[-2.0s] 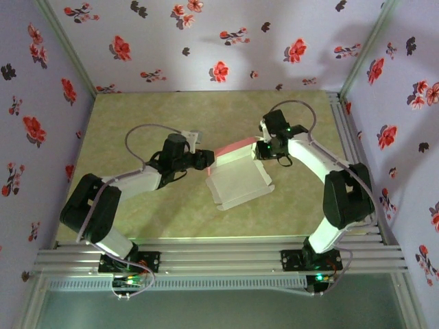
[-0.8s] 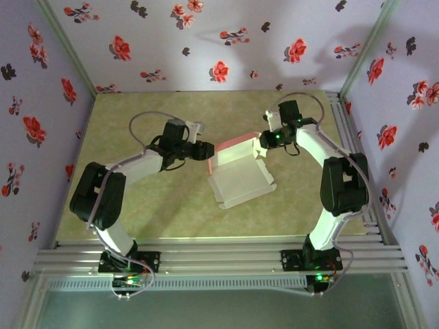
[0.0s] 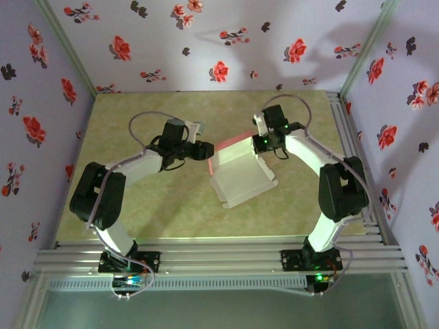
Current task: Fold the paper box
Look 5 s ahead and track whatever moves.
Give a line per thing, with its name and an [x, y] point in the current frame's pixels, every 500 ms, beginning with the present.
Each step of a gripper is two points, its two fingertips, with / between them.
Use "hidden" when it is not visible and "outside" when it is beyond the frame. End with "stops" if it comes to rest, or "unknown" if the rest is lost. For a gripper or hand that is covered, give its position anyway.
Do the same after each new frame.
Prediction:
robot's left gripper: [209, 149]/[215, 150] [212, 155]/[218, 156] [212, 156]/[219, 158] [214, 154]/[220, 156] [213, 153]/[220, 155] [214, 153]/[220, 154] [214, 151]/[222, 153] [223, 137]/[231, 138] [232, 127]/[241, 128] [235, 124]/[244, 124] [237, 124]/[245, 124]
robot's right gripper: [257, 146]/[257, 146] [260, 158]/[262, 158] [260, 160]/[271, 159] [277, 160]/[286, 161] [265, 159]/[273, 160] [258, 153]/[266, 153] [255, 146]/[263, 147] [255, 144]/[262, 144] [253, 144]/[260, 144] [253, 140]/[261, 140] [255, 124]/[265, 123]

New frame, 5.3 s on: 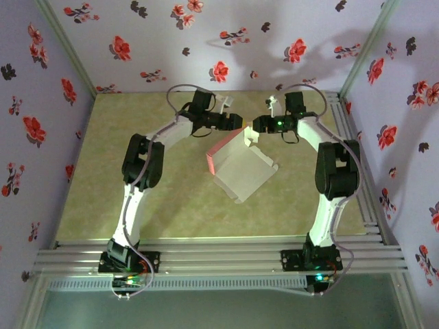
pink and white paper box: [241, 162] [239, 162] [235, 169] [213, 181] [204, 183] [191, 181] [183, 178] [183, 178] [186, 182] [197, 187] [202, 187]
robot's left gripper: [238, 125]/[245, 125] [238, 125]/[245, 125] [237, 132]/[244, 131] [229, 142]/[235, 140] [210, 144]/[219, 144] [202, 143]/[211, 144] [199, 129]/[210, 131] [196, 139]/[207, 141] [196, 147]/[207, 148] [196, 154]/[206, 153] [197, 157]/[206, 155]
robot's right gripper: [253, 126]/[261, 126] [250, 129]/[252, 128] [248, 138]/[249, 138] [241, 158]/[241, 158] [226, 154]/[226, 154] [220, 157]/[220, 157] [219, 160]/[220, 160] [219, 160]/[219, 160] [218, 158]/[219, 158] [217, 151]/[218, 150] [217, 155]/[218, 155]

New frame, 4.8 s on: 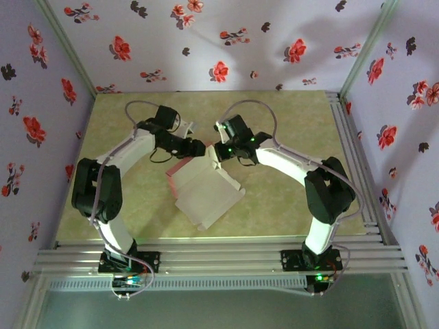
robot's left gripper: [197, 156]/[206, 154] [199, 155]/[208, 153] [202, 150]/[212, 147] [202, 155]/[211, 153] [202, 155]/[211, 153] [201, 155]/[210, 154] [201, 154]/[210, 153] [202, 154]/[210, 153] [202, 154]/[210, 152] [203, 153]/[211, 152] [202, 151]/[209, 149]
robot's right gripper: [218, 151]/[218, 150] [216, 161]/[218, 160] [218, 165]/[219, 164] [218, 165]/[219, 164] [215, 166]/[220, 164] [210, 159]/[220, 154] [222, 147]/[227, 145] [223, 161]/[228, 159] [218, 165]/[223, 163] [212, 164]/[217, 162] [208, 160]/[214, 158]

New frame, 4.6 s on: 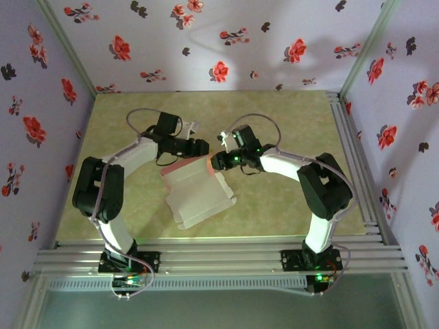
pink and white paper box: [197, 189] [196, 186] [195, 182] [196, 181] [198, 178] [196, 169] [201, 176] [218, 197] [221, 200] [221, 197] [222, 202]
robot's left gripper: [203, 153]/[211, 152] [202, 150]/[209, 148] [199, 147]/[206, 143] [199, 146]/[206, 141] [198, 144]/[205, 139] [198, 138]/[204, 131] [196, 133]/[204, 125] [192, 136]/[207, 129] [180, 179]/[199, 175] [188, 201]/[207, 200] [215, 207]/[234, 209]
robot's right gripper: [211, 163]/[217, 161] [208, 159]/[214, 157] [204, 155]/[210, 152] [201, 153]/[206, 150] [202, 149]/[205, 148] [206, 145]/[207, 144] [214, 153]/[214, 152] [233, 175]/[235, 174] [235, 180]/[237, 178] [232, 177]/[236, 173] [232, 175]/[239, 169]

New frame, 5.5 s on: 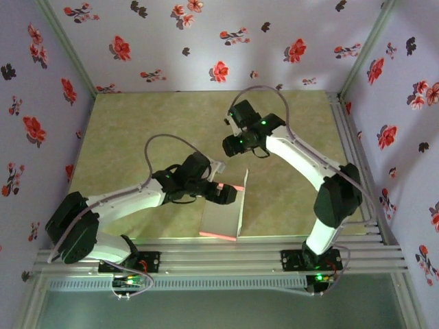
pink and white paper box: [224, 209] [224, 209] [224, 209] [227, 207] [234, 203] [234, 202] [235, 201] stops
robot's left gripper: [217, 189]/[235, 195] [195, 173]/[215, 177] [194, 169]/[213, 173] [187, 166]/[206, 170] [193, 179]/[206, 183] [204, 184]/[207, 184] [209, 186]/[209, 186] [209, 183]/[209, 183] [214, 187]/[214, 187] stops
robot's right gripper: [229, 149]/[242, 144] [233, 156]/[252, 154] [242, 180]/[252, 180] [234, 172]/[235, 172] [226, 167]/[227, 166] stops

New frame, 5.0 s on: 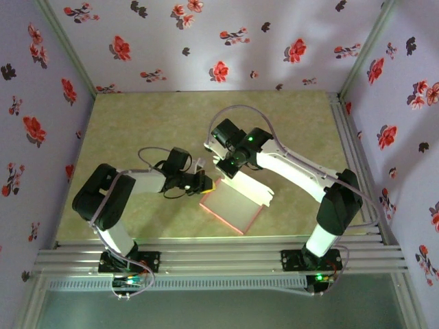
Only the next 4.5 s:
robot's left gripper: [215, 188]/[215, 188] [216, 189]/[216, 189] [211, 189]/[214, 189] [203, 185]/[213, 185] [204, 186]/[212, 189] [206, 185]/[214, 188] [204, 188]/[213, 192] [208, 188]/[216, 193] stops
robot's right gripper: [226, 166]/[227, 165] [226, 167]/[226, 166] [226, 167]/[226, 166] [225, 167]/[225, 167] [226, 168]/[226, 167] [228, 169]/[234, 163] [238, 173]/[241, 171] stops

